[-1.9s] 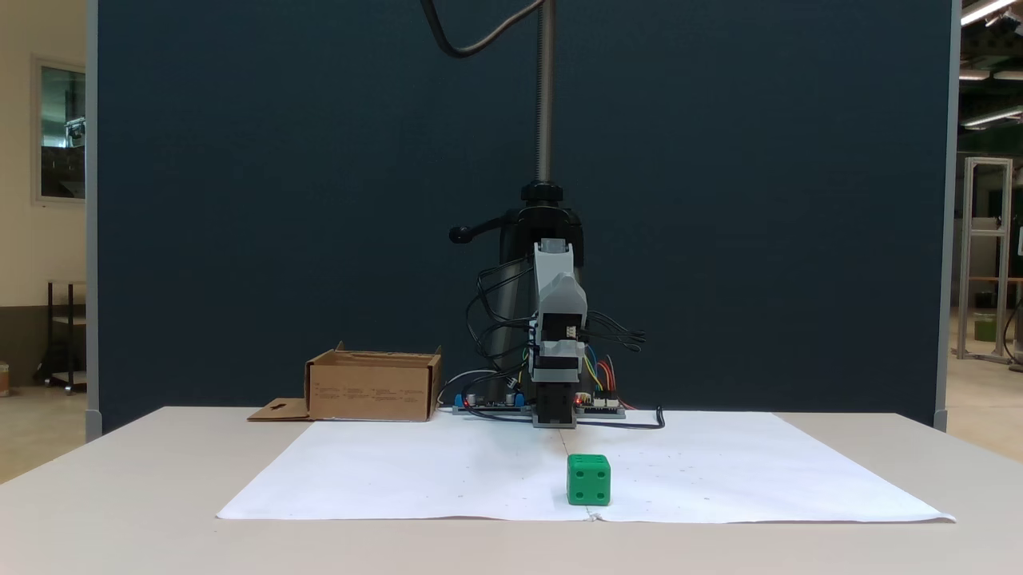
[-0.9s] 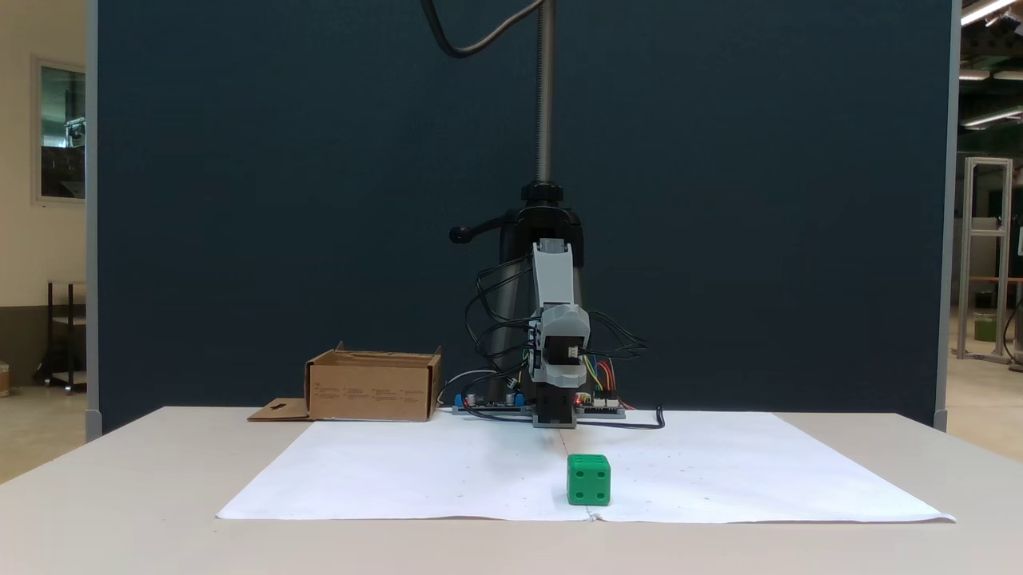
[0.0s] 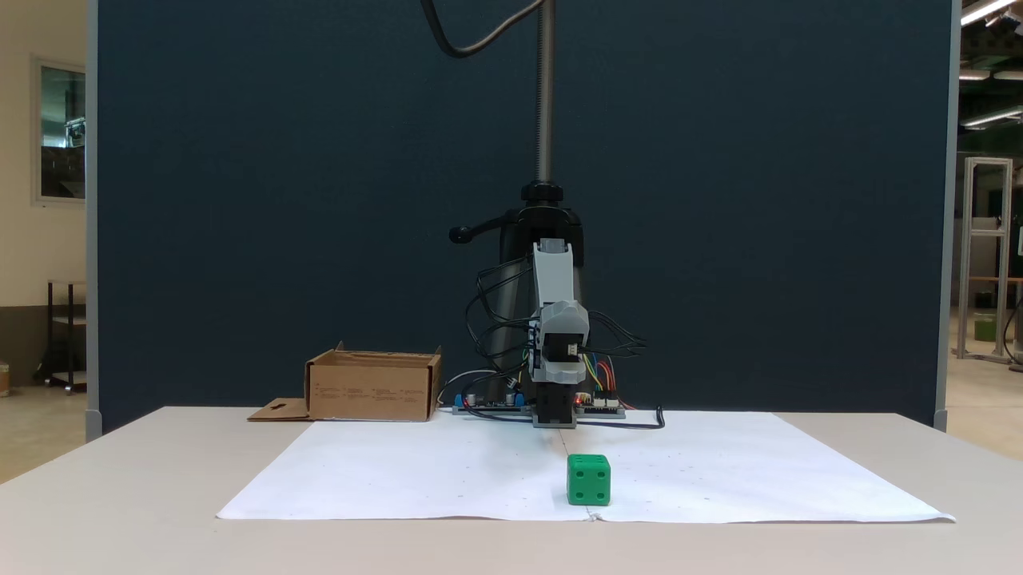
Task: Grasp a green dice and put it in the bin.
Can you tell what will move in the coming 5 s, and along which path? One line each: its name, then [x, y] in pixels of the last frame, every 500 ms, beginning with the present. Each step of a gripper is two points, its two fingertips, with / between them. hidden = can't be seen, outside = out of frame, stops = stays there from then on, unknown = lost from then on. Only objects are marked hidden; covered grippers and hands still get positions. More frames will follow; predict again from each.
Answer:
gripper: [569, 247]/[571, 293] [575, 192]/[576, 246] [595, 251]/[587, 305] [615, 296]/[596, 340] [629, 355]/[606, 390] [621, 398]/[598, 422] [620, 424]/[597, 444] [614, 445]/[598, 461] [615, 464]/[599, 480] [614, 479]/[598, 493] [609, 489]/[598, 498]

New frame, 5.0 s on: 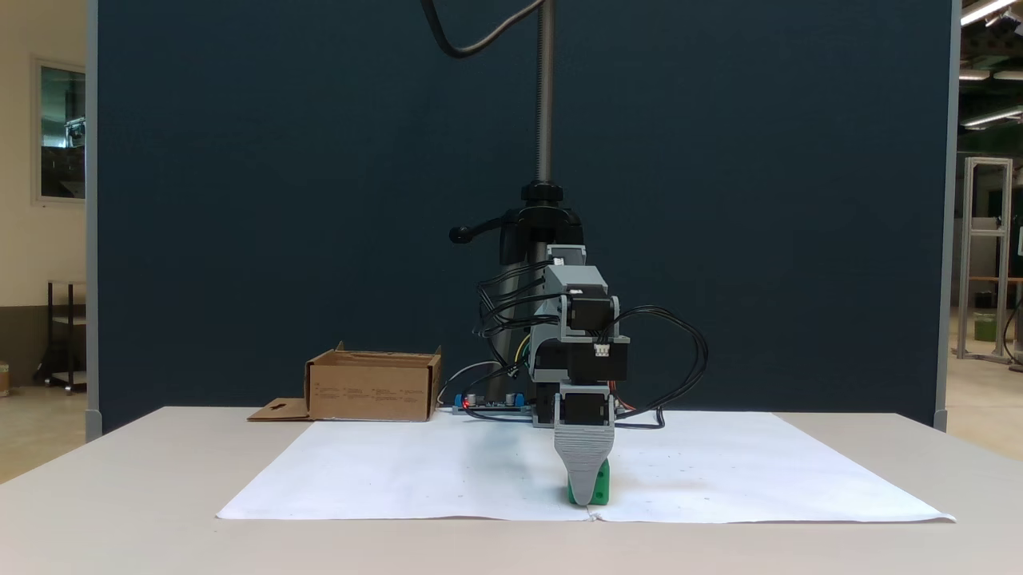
green dice: [588, 479] [582, 478] [531, 399] [380, 315] [352, 302] [377, 326] hidden hidden hidden hidden hidden
gripper: [609, 489]/[598, 498] [602, 491]/[594, 499] [514, 373]/[514, 392] [297, 257]/[313, 280] [285, 261]/[299, 279] [322, 297]/[332, 310] [321, 316]/[335, 333] [317, 287]/[331, 307] [306, 195]/[325, 243] [511, 273]/[512, 326] [566, 274]/[562, 327]

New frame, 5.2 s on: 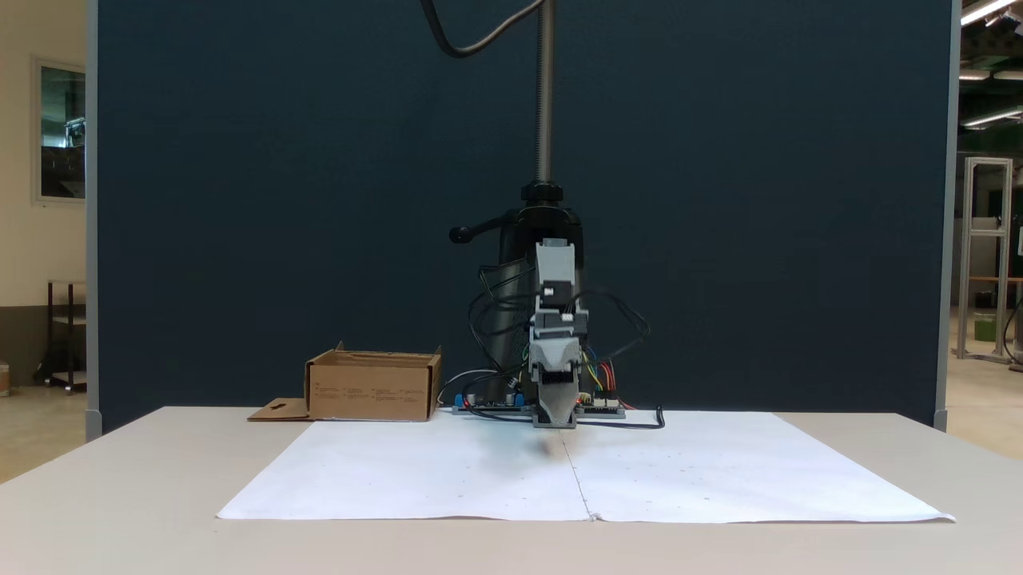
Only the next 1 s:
gripper: [568, 289]/[564, 341] [566, 306]/[564, 357] [565, 264]/[564, 313]

